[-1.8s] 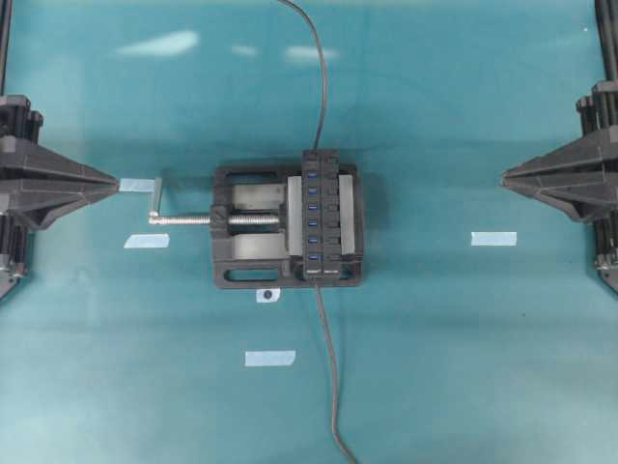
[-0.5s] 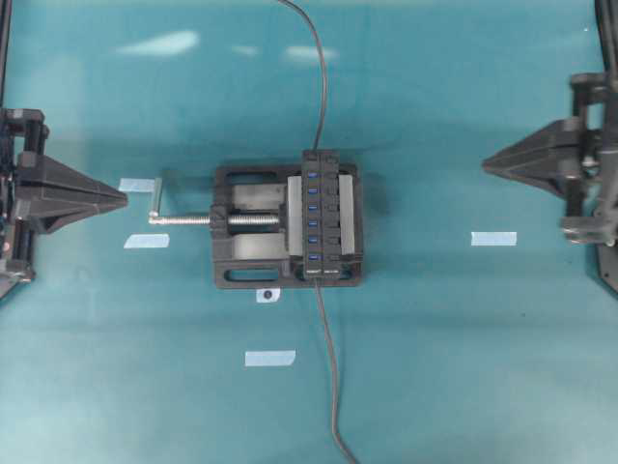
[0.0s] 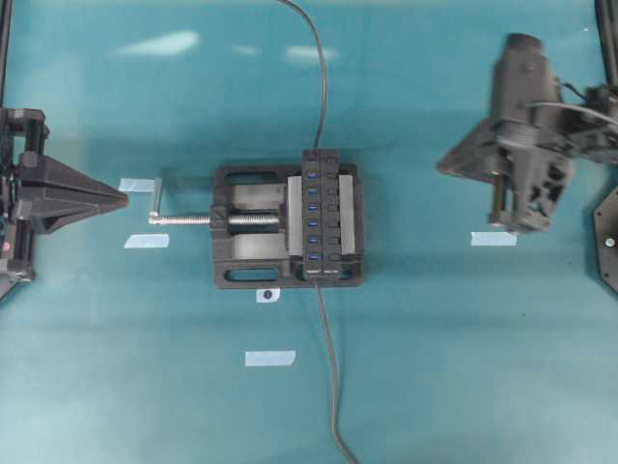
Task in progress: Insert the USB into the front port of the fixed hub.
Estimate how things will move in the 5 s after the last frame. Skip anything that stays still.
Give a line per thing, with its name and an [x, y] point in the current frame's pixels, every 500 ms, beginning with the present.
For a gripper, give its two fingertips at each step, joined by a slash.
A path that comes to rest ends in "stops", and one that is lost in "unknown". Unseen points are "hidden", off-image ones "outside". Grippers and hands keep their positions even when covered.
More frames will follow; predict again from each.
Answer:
robot's right gripper: [440, 165]/[440, 164] [388, 145]/[388, 145] [349, 143]/[349, 143] [335, 143]/[335, 143] [329, 145]/[329, 142] [324, 176]/[321, 120] [318, 179]/[316, 127] [313, 180]/[311, 133] [310, 177]/[309, 131] [311, 177]/[310, 132] [310, 164]/[309, 142]

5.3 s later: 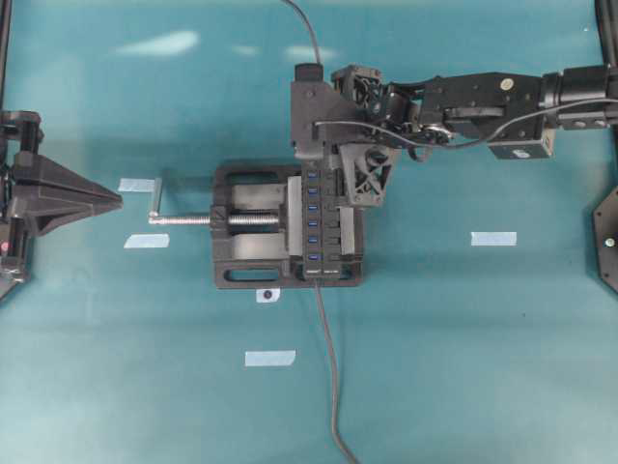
robot's right gripper: [308, 155]/[309, 148] [307, 155]/[307, 148] [311, 156]/[312, 148] [314, 161]/[314, 153] [315, 200]/[315, 193] [311, 213]/[312, 205] [309, 234]/[309, 226] [305, 246]/[305, 238] [305, 250]/[305, 242] stops

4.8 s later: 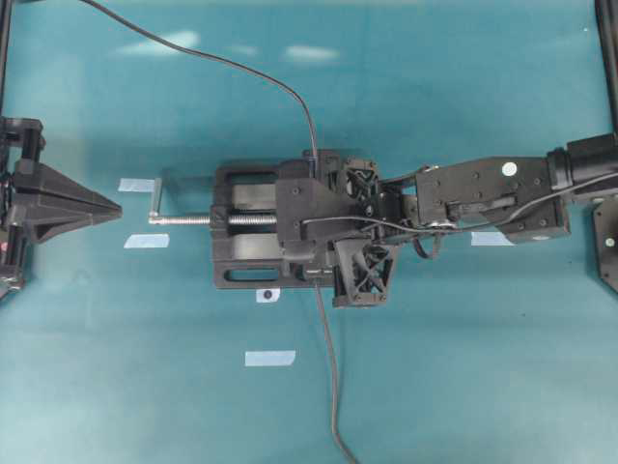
robot's right gripper: [307, 251]/[306, 244] [309, 250]/[308, 242] [309, 249]/[309, 241] [308, 249]/[308, 241] [310, 253]/[310, 246] [311, 254]/[311, 246] [311, 254]/[311, 247] [318, 255]/[317, 248] [317, 255]/[317, 249] [317, 255]/[317, 247] [311, 269]/[311, 227]

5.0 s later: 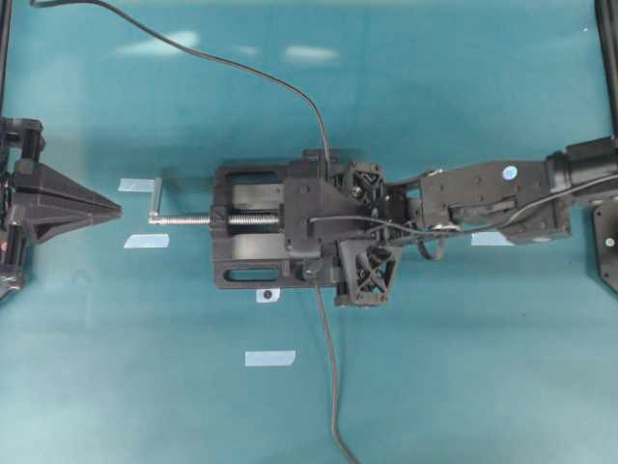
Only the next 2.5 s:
robot's right gripper: [311, 268]/[310, 226] [310, 263]/[309, 220] [310, 266]/[309, 222] [318, 270]/[317, 226] [332, 268]/[330, 223] [343, 268]/[342, 222]

